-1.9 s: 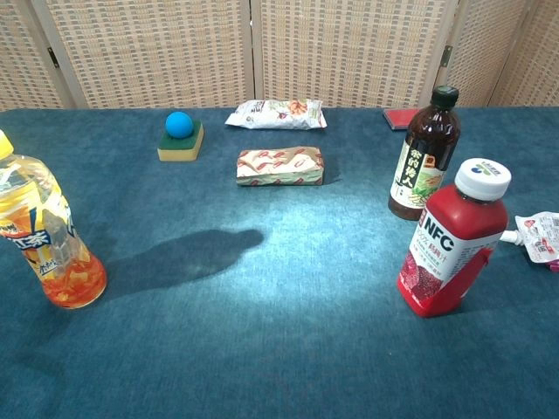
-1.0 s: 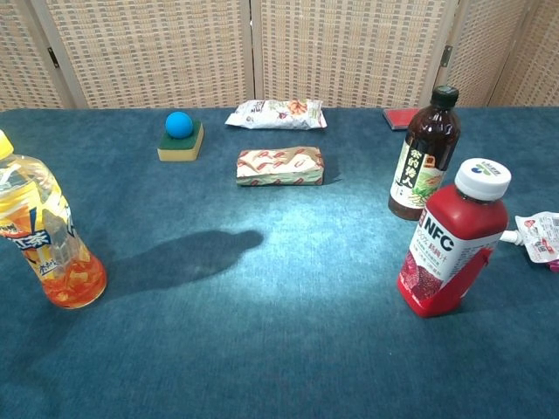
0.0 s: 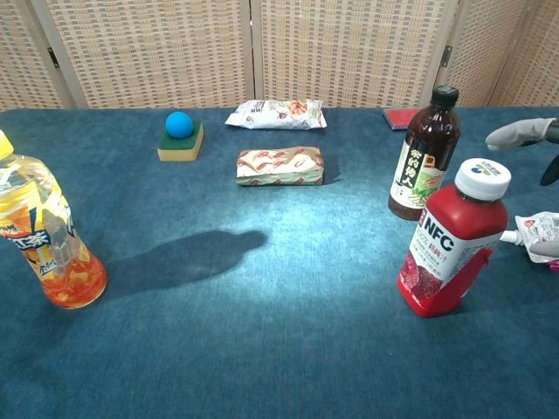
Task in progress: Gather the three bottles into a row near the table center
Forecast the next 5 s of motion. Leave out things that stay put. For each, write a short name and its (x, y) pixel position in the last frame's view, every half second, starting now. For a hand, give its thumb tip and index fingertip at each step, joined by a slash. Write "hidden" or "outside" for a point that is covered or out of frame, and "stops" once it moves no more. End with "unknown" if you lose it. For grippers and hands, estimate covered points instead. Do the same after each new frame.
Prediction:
red juice bottle with white cap: (452, 242) (452, 242) (447, 239) (431, 229) (392, 186) (351, 164) (320, 166) (300, 174) stops
right robot hand: (530, 249)/(486, 141) (485, 266)/(443, 161) (456, 271)/(427, 181) (438, 263)/(421, 184) (396, 220)/(384, 144) (352, 194)/(341, 125) (320, 192)/(307, 127) (300, 200)/(289, 133) (304, 200)/(281, 105) (324, 183)/(297, 71) (382, 178)/(347, 48)

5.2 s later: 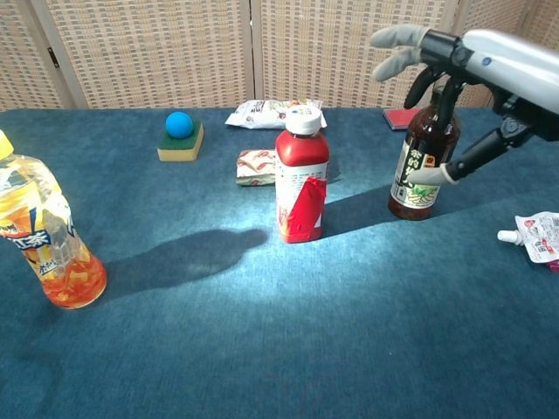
dark brown bottle with black cap: (424, 156) (424, 156) (424, 156) (424, 156) (424, 156) (424, 156) (426, 161) (409, 162) (403, 170) (398, 171) (398, 171)
right robot hand: (409, 177)/(370, 40) (494, 106)/(471, 0) (528, 100)/(522, 9) (481, 133)/(481, 51) (438, 159)/(434, 86) (416, 172)/(411, 103) (415, 173)/(416, 118) (397, 175)/(397, 120) (392, 185)/(384, 135) (403, 183)/(392, 94) (486, 143)/(465, 28)

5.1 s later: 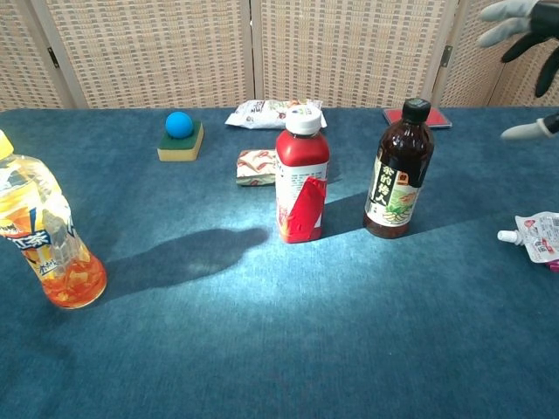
iced tea bottle with yellow cap: (42, 223) (42, 223) (42, 223) (42, 223) (42, 223) (42, 223) (43, 219) (44, 196) (77, 165) (122, 145) (152, 146)
left robot hand: outside outside outside outside (1, 239)/(32, 142) (8, 244)/(57, 163) (26, 239)/(63, 182) (41, 219)/(61, 166) (85, 187)/(97, 135) (136, 165)/(141, 115) (167, 163)/(169, 115)

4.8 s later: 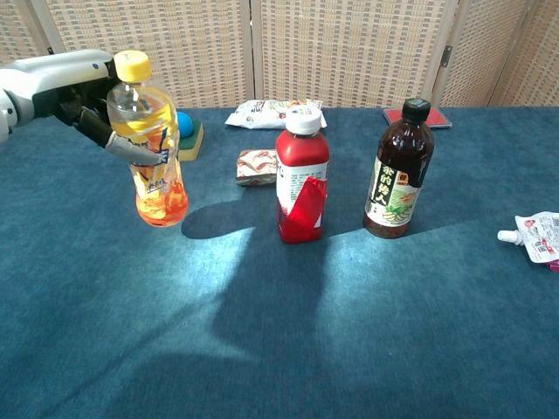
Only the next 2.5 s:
iced tea bottle with yellow cap: (148, 141) (159, 154) (166, 162) (163, 161) stops
left robot hand: (162, 159)/(166, 110) (173, 168)/(175, 121) (178, 178)/(180, 129) (175, 177)/(178, 123) (164, 175)/(176, 96) (92, 164)/(108, 71)

